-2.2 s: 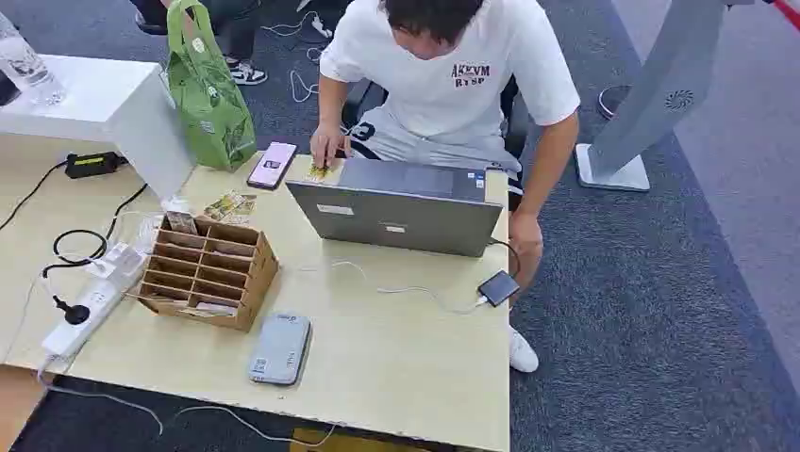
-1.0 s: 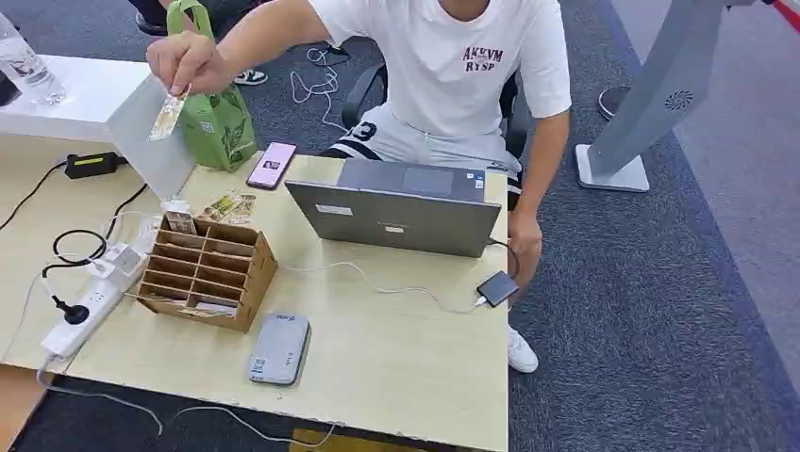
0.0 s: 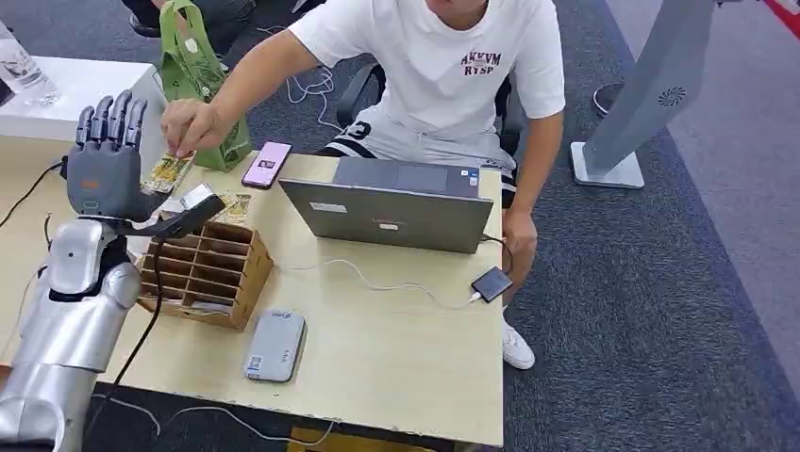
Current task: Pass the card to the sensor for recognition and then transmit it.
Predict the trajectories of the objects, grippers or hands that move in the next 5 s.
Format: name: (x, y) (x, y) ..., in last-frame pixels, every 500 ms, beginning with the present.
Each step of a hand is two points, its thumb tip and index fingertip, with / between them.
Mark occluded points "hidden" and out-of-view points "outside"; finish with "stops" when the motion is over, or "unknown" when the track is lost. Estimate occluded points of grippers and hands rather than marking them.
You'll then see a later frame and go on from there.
yellow printed card: (168, 172) (166, 172) (184, 186) (225, 232) (253, 275) (266, 300) (275, 321) (244, 255) (187, 132) (152, 82) (206, 104)
green tote bag: (204, 95) (204, 95) (204, 94) (205, 83) (209, 58) (236, 67) (269, 85) hidden hidden hidden hidden
grey robot hand: (169, 191)/(141, 101) (165, 181)/(151, 132) (181, 192)/(179, 178) (223, 238)/(221, 224) (251, 280)/(248, 264) (264, 306)/(263, 290) (273, 327)/(274, 312) (241, 261)/(240, 245) (182, 137)/(177, 119) (145, 88)/(139, 69) (158, 118)/(140, 64)
human hand on the left: (190, 150)/(180, 156) (193, 162)/(183, 165) (198, 112)/(184, 103) (204, 31)/(185, 10) outside outside (269, 64)/(262, 72) (260, 73)/(252, 80) (245, 89)/(235, 93) (183, 84)/(181, 94) (197, 93)/(204, 108)
human hand on the right: (506, 260)/(510, 287) (506, 260)/(510, 287) (506, 260)/(510, 287) (496, 225)/(498, 247) (469, 137)/(470, 147) (394, 100)/(393, 108) (307, 75)/(304, 84) (305, 92)/(304, 101) (360, 137)/(363, 145) outside outside

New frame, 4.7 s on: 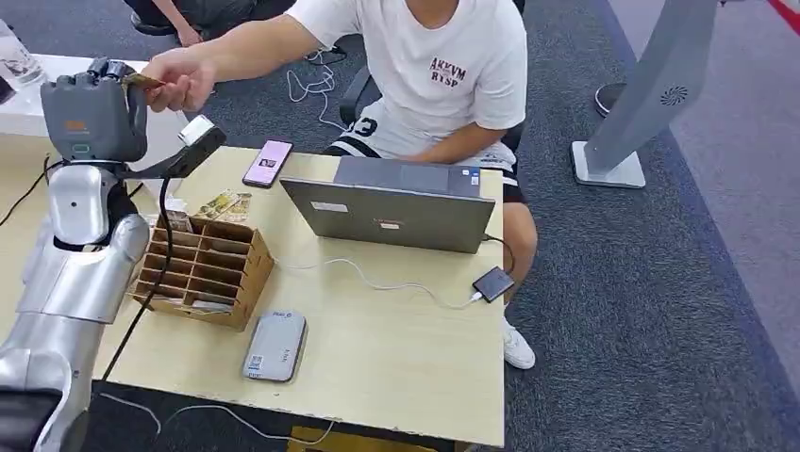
yellow printed card: (144, 81) (248, 119) (219, 171) stops
yellow printed card: (150, 297) (150, 297) hidden hidden hidden hidden hidden hidden (150, 298) (167, 291) (185, 263)
grey robot hand: (135, 89)/(130, 70) (172, 137)/(146, 60) (206, 220)/(176, 151) (216, 328)/(216, 251) (200, 330)/(198, 255) (189, 332)/(185, 257) (188, 335)/(184, 261) (191, 328)/(185, 271) (191, 315)/(188, 287) (190, 299)/(189, 286) (175, 271)/(175, 258)
human hand on the left: (146, 76)/(150, 91) (231, 105)/(240, 120) (220, 157)/(211, 166) (322, 136)/(314, 142) (334, 146)/(324, 151) (339, 150)/(328, 155) (340, 150)/(329, 155) (340, 150)/(329, 155) (340, 150)/(329, 155) (318, 114)/(305, 121) (254, 130)/(233, 153)

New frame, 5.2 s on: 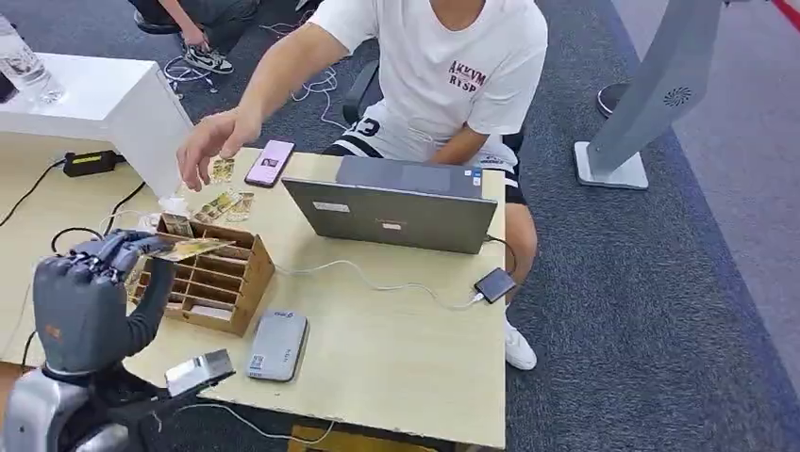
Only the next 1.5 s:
yellow printed card: (190, 248) (151, 126) (155, 146) hidden
grey robot hand: (164, 257)/(166, 243) (141, 136)/(138, 117) (160, 173)/(140, 127) (178, 204)/(134, 127)
human hand on the left: (221, 156)/(196, 189) (145, 121)/(157, 133) (155, 151)/(162, 157) (190, 218)/(175, 221)

